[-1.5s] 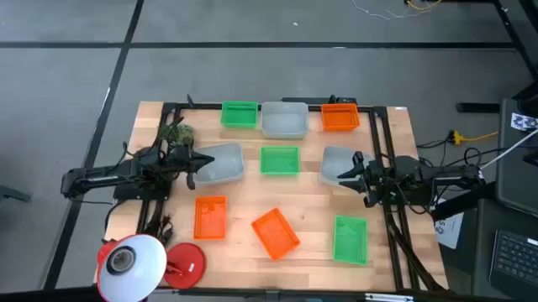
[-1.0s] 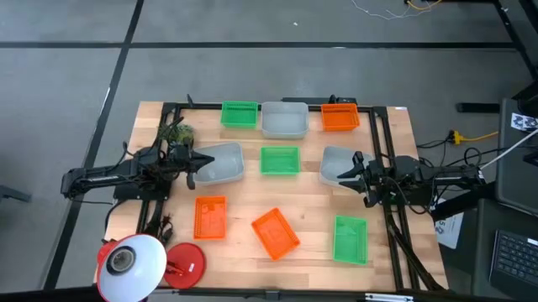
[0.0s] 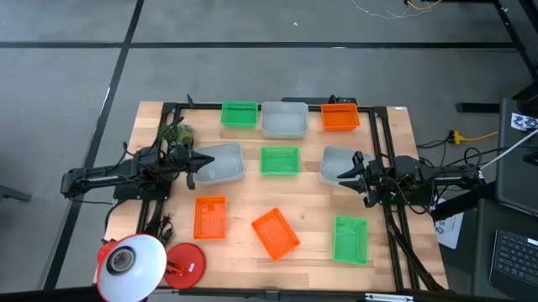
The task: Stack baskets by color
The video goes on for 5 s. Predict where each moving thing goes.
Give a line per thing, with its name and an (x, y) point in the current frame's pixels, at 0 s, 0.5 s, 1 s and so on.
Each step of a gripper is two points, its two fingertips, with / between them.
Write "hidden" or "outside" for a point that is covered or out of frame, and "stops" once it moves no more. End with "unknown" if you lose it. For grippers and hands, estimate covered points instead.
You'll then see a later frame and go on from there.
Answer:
gray plastic basket: (346, 168) (346, 168) (346, 168) (346, 168) (346, 168) (346, 168) (346, 168) (328, 143) (307, 112) (296, 101) (292, 105)
robot's right gripper: (339, 184)/(338, 178) (339, 184)/(338, 178) (340, 183)/(338, 177) (367, 174)/(364, 167) (341, 171)/(342, 166) (341, 188)/(342, 184) (340, 189)/(341, 184) (332, 190)/(332, 189) (302, 154)/(302, 154) (278, 96)/(278, 96) (283, 123)/(283, 123)

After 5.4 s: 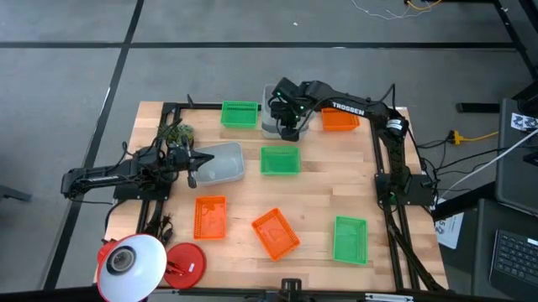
gray plastic basket: (288, 107) (287, 112) (286, 116) stops
gray plastic basket: (218, 164) (218, 164) (218, 164) (218, 164) (218, 164) (220, 161) (233, 150) (246, 139) (258, 130) (267, 122) (277, 114)
robot's right gripper: (281, 126)/(281, 126) (281, 132)/(281, 132) (282, 132)/(282, 130) (267, 135)/(267, 131) (231, 178)/(230, 173) (233, 181)/(232, 177) (250, 176)/(249, 171) (259, 170)/(259, 169) (290, 134)/(290, 134) (305, 112)/(305, 112) (298, 128)/(298, 128)

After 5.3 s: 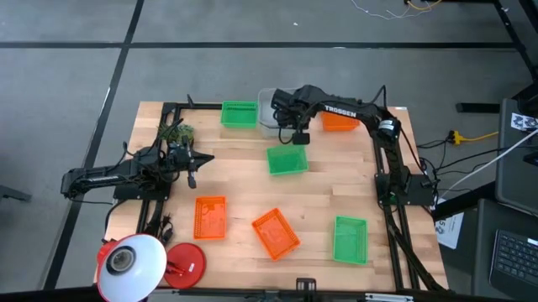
orange plastic basket: (210, 217) (210, 217) (210, 217) (210, 217) (210, 217) (210, 217) (210, 217) (210, 217) (210, 217) (210, 217) (235, 207)
robot's left gripper: (215, 157)/(215, 157) (215, 157)/(215, 157) (215, 157)/(215, 157) (215, 157)/(215, 157) (215, 157)/(215, 157) (215, 157)/(215, 157) (215, 157)/(215, 157) (212, 156)/(212, 156) (228, 176)/(228, 176) (219, 215)/(219, 215) (239, 213)/(239, 213)
robot's right gripper: (299, 126)/(299, 126) (304, 123)/(304, 123) (304, 127)/(304, 123) (302, 126)/(302, 121) (298, 137)/(300, 132) (294, 152)/(294, 146) (320, 171)/(321, 166) (319, 184)/(320, 179) (318, 187)/(318, 182) (319, 192)/(319, 188) (319, 192)/(319, 188)

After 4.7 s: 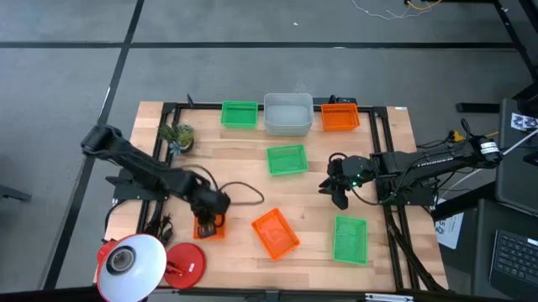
green plastic basket: (287, 159) (287, 159) (287, 159) (287, 159) (287, 159) (257, 158) (234, 157) stops
green plastic basket: (350, 240) (350, 240) (350, 240) (350, 240) (350, 240) (350, 240) (350, 240) (350, 237) (345, 218) (324, 175) (302, 159)
orange plastic basket: (210, 217) (251, 200) (255, 198) (259, 196) (263, 194) stops
orange plastic basket: (276, 233) (287, 229) (288, 228) stops
robot's left gripper: (213, 222)/(213, 222) (267, 195)/(267, 195) (258, 196)/(258, 196) (254, 174)/(254, 174) (290, 161)/(290, 161) (240, 157)/(240, 157) (234, 149)/(234, 149) stops
robot's right gripper: (319, 192)/(319, 188) (317, 192)/(317, 187) (318, 193)/(319, 188) (311, 184)/(311, 178) (321, 186)/(322, 182) (323, 191)/(323, 186) (329, 204)/(330, 199) (347, 232)/(350, 228) (344, 211)/(348, 207) (296, 161)/(300, 157) (299, 161)/(302, 157)

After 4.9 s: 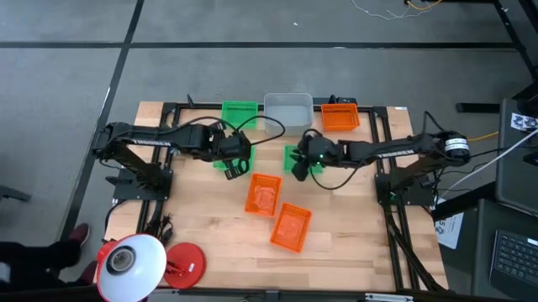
green plastic basket: (303, 159) (294, 159) (284, 158) (277, 158) stops
orange plastic basket: (263, 194) (263, 194) (263, 194) (263, 194) (263, 194) (263, 194) (263, 194) (263, 194) (272, 196) (308, 203) (308, 203)
orange plastic basket: (291, 227) (291, 227) (291, 227) (291, 227) (291, 227) (300, 216) (321, 177) (323, 174) (325, 173) stops
robot's left gripper: (237, 149)/(237, 149) (237, 149)/(237, 149) (240, 148)/(240, 148) (240, 148)/(240, 148) (241, 148)/(241, 148) (241, 148)/(241, 148) (239, 152)/(239, 152) (241, 173)/(241, 173) (262, 202)/(262, 202) (262, 187)/(262, 187) (241, 172)/(241, 172)
robot's right gripper: (289, 156)/(292, 152) (320, 156)/(324, 153) (304, 165)/(307, 161) (297, 208)/(296, 203) (294, 228)/(292, 222) (301, 210)/(301, 205) (334, 165)/(337, 161) (328, 167)/(331, 162) (339, 161)/(342, 156) (341, 174)/(344, 169) (345, 191)/(344, 185)

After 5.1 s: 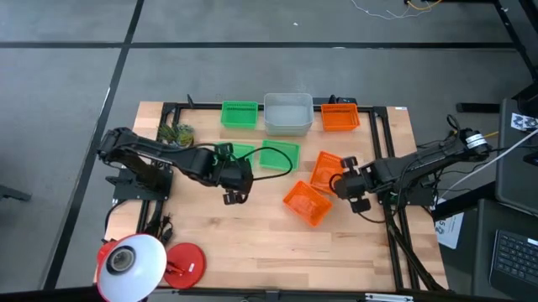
orange plastic basket: (329, 173) (329, 173) (329, 172) (335, 165) (340, 159) (344, 124) (341, 117) stops
robot's right gripper: (344, 189)/(343, 183) (340, 189)/(338, 183) (342, 192)/(338, 187) (337, 190)/(334, 185) (334, 183)/(334, 183) (338, 145)/(338, 145) (336, 123)/(336, 123) (337, 125)/(337, 125) (338, 122)/(338, 122) (338, 123)/(338, 121) (340, 123)/(341, 117)

